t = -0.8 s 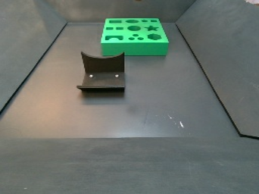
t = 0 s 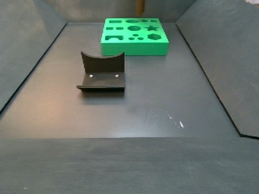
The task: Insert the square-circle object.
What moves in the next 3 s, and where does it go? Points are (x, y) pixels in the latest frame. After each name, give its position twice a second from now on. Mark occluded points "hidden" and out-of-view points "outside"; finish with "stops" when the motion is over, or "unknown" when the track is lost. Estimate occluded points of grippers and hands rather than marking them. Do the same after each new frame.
brown square-circle object: (140, 7) (143, 8) (146, 8) (150, 10) stops

